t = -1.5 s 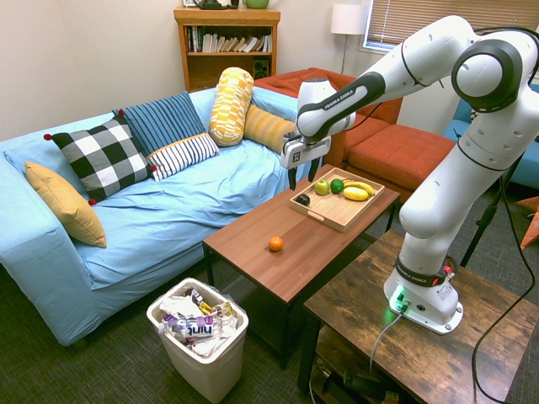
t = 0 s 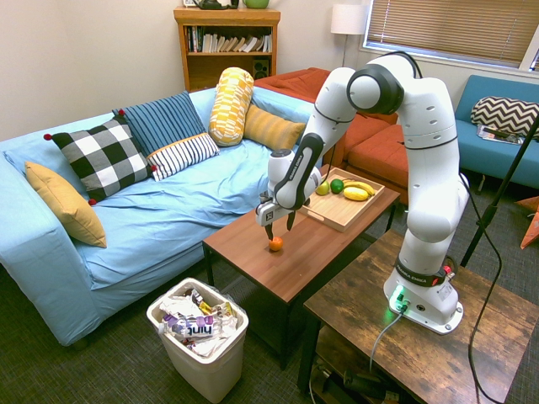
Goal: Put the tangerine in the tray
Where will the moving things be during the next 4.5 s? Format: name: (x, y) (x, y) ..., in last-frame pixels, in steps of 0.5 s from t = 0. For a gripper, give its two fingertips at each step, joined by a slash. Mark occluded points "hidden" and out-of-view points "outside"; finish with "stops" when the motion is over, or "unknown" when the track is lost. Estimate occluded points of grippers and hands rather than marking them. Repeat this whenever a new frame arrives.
orange tangerine: (275, 244) (275, 244) (276, 244) (277, 243) (278, 233) (298, 206) (337, 193) (345, 200) stops
robot gripper: (271, 240)/(289, 230) (271, 244)/(289, 234) (271, 248)/(288, 239) (274, 247)/(286, 242) (277, 237)/(286, 233) (296, 211)/(306, 208) (334, 198)/(344, 196) (342, 204)/(351, 202) stops

